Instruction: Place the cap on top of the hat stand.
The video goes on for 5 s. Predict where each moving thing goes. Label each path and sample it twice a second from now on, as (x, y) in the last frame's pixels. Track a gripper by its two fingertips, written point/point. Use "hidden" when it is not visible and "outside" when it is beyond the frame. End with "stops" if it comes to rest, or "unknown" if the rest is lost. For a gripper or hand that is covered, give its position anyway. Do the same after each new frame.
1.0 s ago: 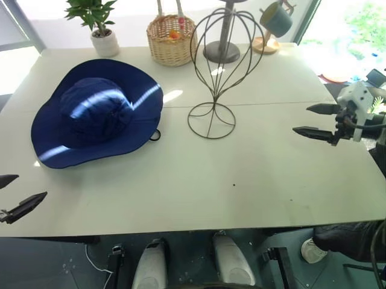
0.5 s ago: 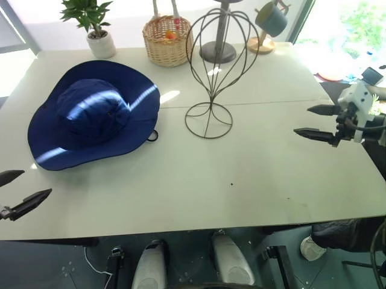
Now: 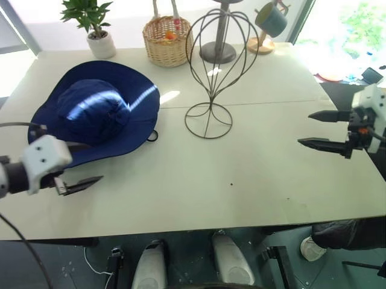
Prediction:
navy blue sun hat: (94, 114) (100, 110) (108, 106) (128, 60) (153, 42) (193, 47) (232, 52) (227, 80) (223, 81) (228, 82) (228, 80)
left gripper: (90, 146)/(103, 176) (102, 142)/(110, 166) (109, 134)/(112, 148) (114, 75)/(117, 80) (133, 50)/(136, 54) (159, 47)/(160, 50) (185, 43)/(184, 47) (185, 80)/(183, 84) (183, 82)/(181, 86) (184, 85)/(182, 88) (184, 89)/(182, 93)
right gripper: (308, 117)/(297, 140) (300, 122)/(291, 150) (293, 124)/(284, 158) (309, 104)/(296, 138) (332, 95)/(319, 130) (351, 101)/(342, 137) (370, 107)/(365, 145) (380, 108)/(373, 149) (380, 109)/(372, 148) (375, 106)/(371, 148) (374, 106)/(371, 148)

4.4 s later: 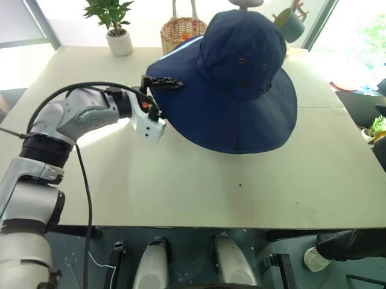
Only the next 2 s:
left gripper: (184, 84)/(182, 87) (184, 88)/(182, 92) (184, 93)/(182, 97) (175, 90)/(175, 112) (160, 90)/(162, 125)

